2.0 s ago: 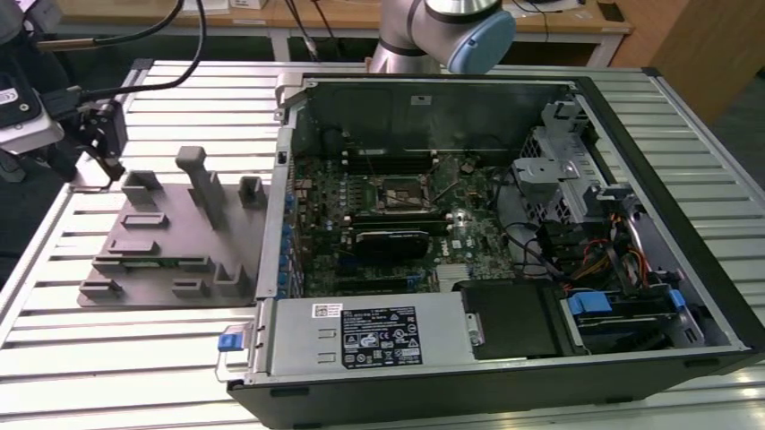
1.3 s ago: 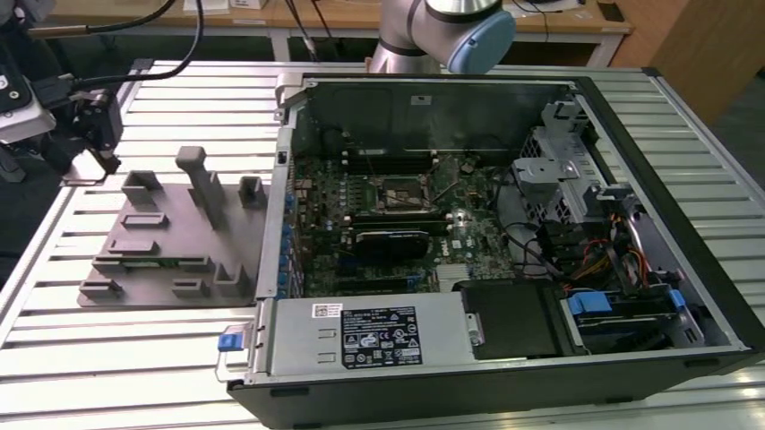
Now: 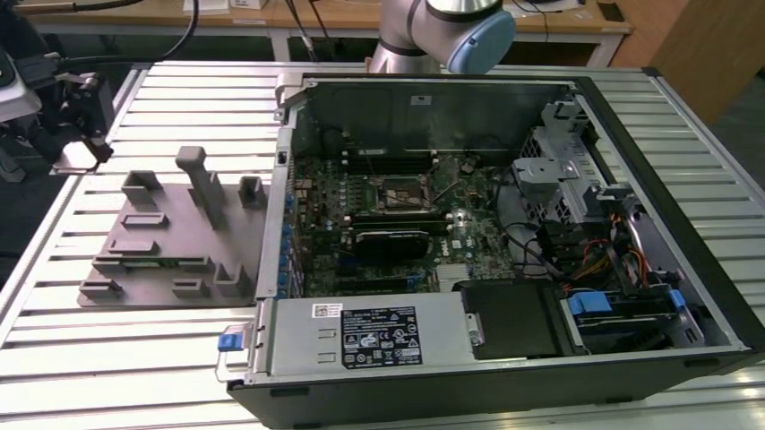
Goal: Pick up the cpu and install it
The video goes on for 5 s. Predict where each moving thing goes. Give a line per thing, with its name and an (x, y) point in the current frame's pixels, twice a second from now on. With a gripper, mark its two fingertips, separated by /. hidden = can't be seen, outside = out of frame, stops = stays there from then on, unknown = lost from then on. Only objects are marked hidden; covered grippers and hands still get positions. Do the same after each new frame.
silver square CPU: (74, 156) (71, 152) (67, 147) (62, 141) (57, 134) (51, 127) (45, 120) (40, 113) (35, 107) (30, 100) (25, 92)
gripper: (113, 164)/(73, 164) (110, 160)/(70, 160) (107, 155)/(66, 156) (103, 150)/(61, 150) (99, 143)/(56, 144) (94, 137)/(51, 137) (90, 131)/(46, 131) (85, 124)/(40, 124) (81, 119)/(36, 119) (77, 113)/(31, 113) (73, 106)/(25, 106)

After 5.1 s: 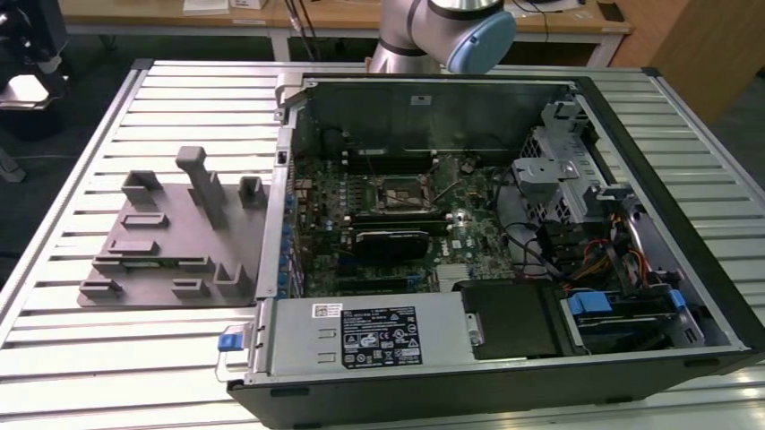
silver square CPU: (24, 91) (18, 82) (12, 73) (7, 64) (2, 55) hidden hidden hidden hidden hidden hidden
gripper: (71, 104)/(24, 104) (66, 97)/(18, 96) (60, 88)/(11, 88) (55, 80)/(4, 80) (49, 72)/outside (44, 65)/outside (38, 56)/outside (32, 48)/outside (26, 39)/outside stops

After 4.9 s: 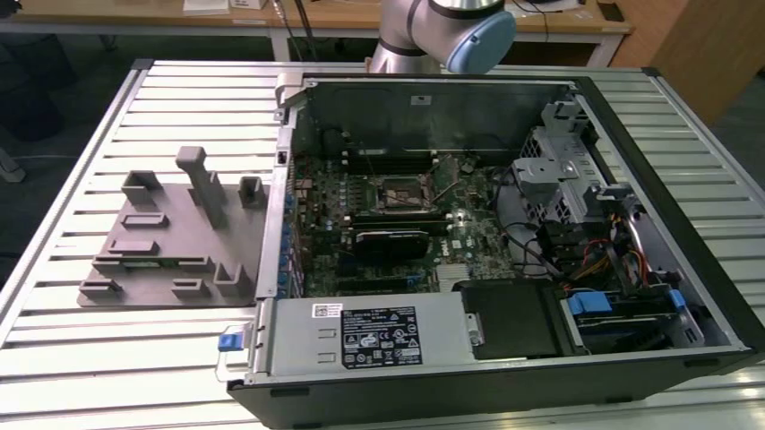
silver square CPU: hidden hidden (14, 8) (34, 9) (54, 10) (75, 11) (95, 12) (114, 13) (132, 14) (151, 14) (169, 14)
gripper: (25, 34)/outside (45, 34)/outside (68, 35)/(13, 34) (87, 36)/(32, 35) (105, 36)/(51, 35) (124, 37)/(70, 36) (143, 37)/(89, 36) (160, 38)/(106, 36) (176, 38)/(123, 37) (192, 39)/(139, 37) (208, 39)/(156, 38)

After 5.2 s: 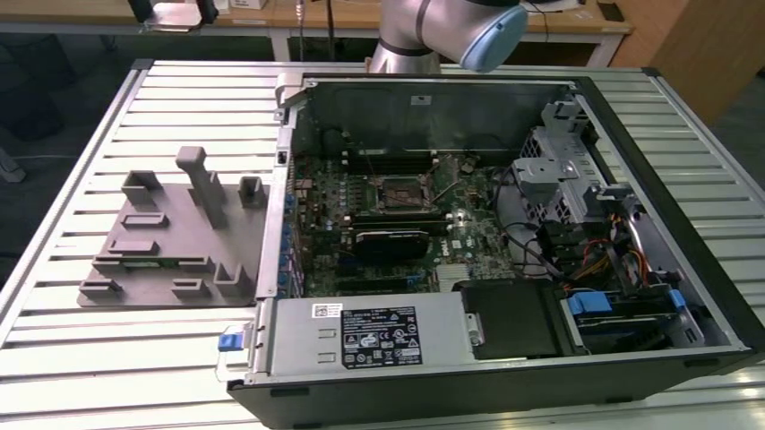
silver square CPU: (176, 14) (196, 15) (218, 17) (239, 24) (257, 32) (273, 38) (288, 44) (304, 50) (318, 55) (331, 60) (342, 65)
gripper: (215, 39)/(163, 38) (233, 40)/(181, 38) (254, 41)/(203, 40) (274, 46)/(224, 45) (289, 54)/(240, 53) (302, 60)/(254, 59) (317, 65)/(269, 64) (332, 71)/(285, 70) (345, 76)/(299, 75) (356, 80)/(311, 79) (366, 84)/(322, 83)

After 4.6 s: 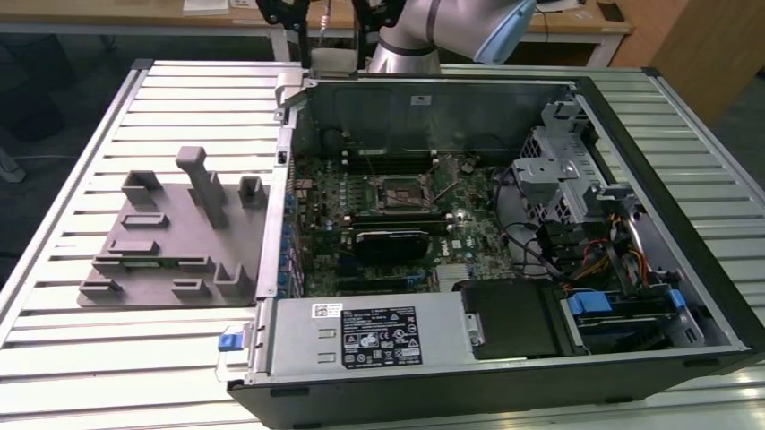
silver square CPU: (333, 61) (345, 66) (356, 71) (368, 75) (379, 80) (389, 84) (398, 87) (408, 90) (417, 93) (427, 97) (431, 104)
gripper: (358, 81)/(313, 80) (368, 85)/(324, 84) (378, 89)/(335, 88) (389, 93)/(346, 92) (399, 98)/(357, 97) (408, 101)/(366, 100) (417, 104)/(375, 103) (425, 107)/(384, 106) (433, 110)/(393, 109) (442, 113)/(403, 113) (447, 119)/(408, 118)

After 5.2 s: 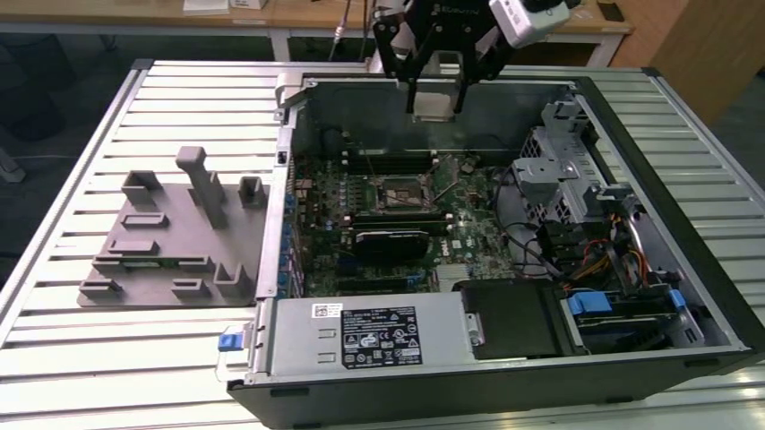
silver square CPU: (433, 106) (433, 112) (432, 118) (432, 124) (430, 130) (429, 134) (428, 138) (426, 143) (425, 147) (423, 151) (422, 155)
gripper: (448, 121)/(409, 121) (448, 127)/(409, 127) (447, 133)/(409, 132) (445, 138)/(408, 137) (444, 142)/(408, 142) (442, 146)/(407, 146) (441, 149)/(406, 149) (439, 153)/(405, 153) (438, 157)/(404, 157) (436, 161)/(403, 161) (435, 165)/(402, 165)

